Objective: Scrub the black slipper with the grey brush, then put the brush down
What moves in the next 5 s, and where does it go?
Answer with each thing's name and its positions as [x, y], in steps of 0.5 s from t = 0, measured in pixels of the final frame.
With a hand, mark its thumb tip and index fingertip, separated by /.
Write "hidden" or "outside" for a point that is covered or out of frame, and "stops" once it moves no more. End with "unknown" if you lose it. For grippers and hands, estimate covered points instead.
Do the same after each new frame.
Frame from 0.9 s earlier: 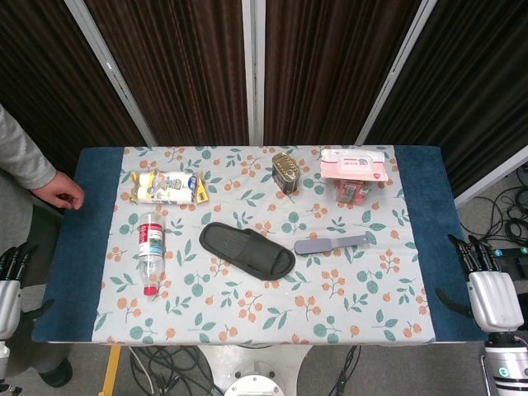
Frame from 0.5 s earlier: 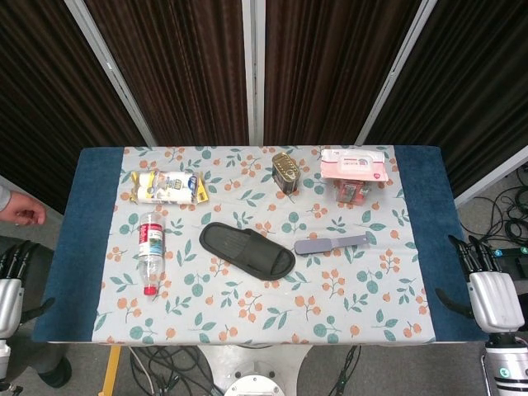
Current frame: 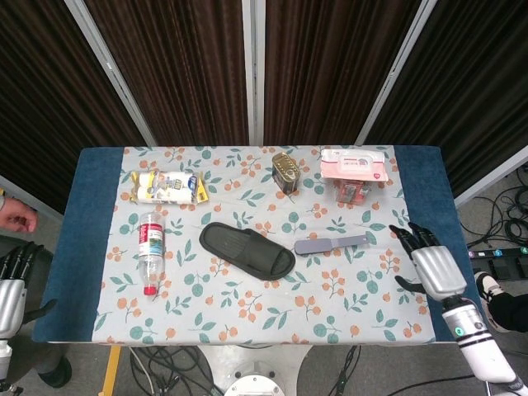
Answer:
grey brush: [331, 243] [331, 243] [331, 245] [329, 244] [327, 237] [326, 224] [306, 230] [292, 236] [287, 248] stops
left robot hand: [56, 300]/[44, 246] [59, 301]/[46, 247] [58, 303]/[46, 248] [57, 301]/[44, 247] [64, 290]/[53, 235] [134, 260]/[146, 212] [188, 257]/[210, 219] [214, 257]/[238, 226] stops
right robot hand: [396, 277]/[389, 226] [351, 260]/[337, 219] [344, 254]/[337, 231] [340, 252]/[335, 232] [336, 243]/[336, 228] [340, 230]/[337, 214] [322, 234]/[317, 219] [307, 239]/[302, 225] [301, 249]/[295, 236] stops
human hand: [21, 229]/[31, 231] [2, 226]/[6, 228] outside outside outside outside outside outside outside outside outside

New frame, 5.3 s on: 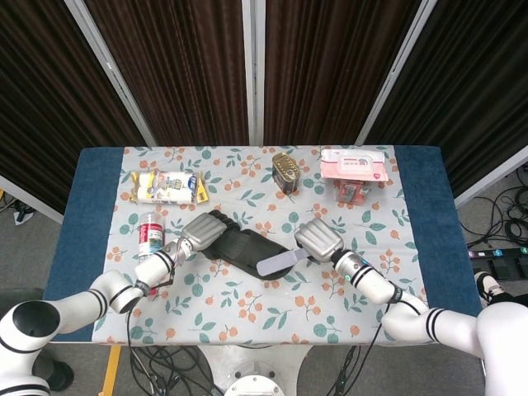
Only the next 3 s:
grey brush: [291, 257] [280, 250] [311, 248] [326, 230] [322, 239] stops
left robot hand: [214, 257]/[239, 228] [212, 257]/[238, 228] [209, 254]/[236, 220] [198, 243]/[217, 200] [161, 241]/[173, 195] [106, 250]/[105, 200] [63, 266]/[52, 215]
right robot hand: [307, 257]/[298, 244] [294, 250]/[285, 236] [326, 250]/[319, 236] [337, 236]/[334, 222] [340, 244]/[331, 213] [381, 253]/[372, 203] [427, 265]/[426, 215]

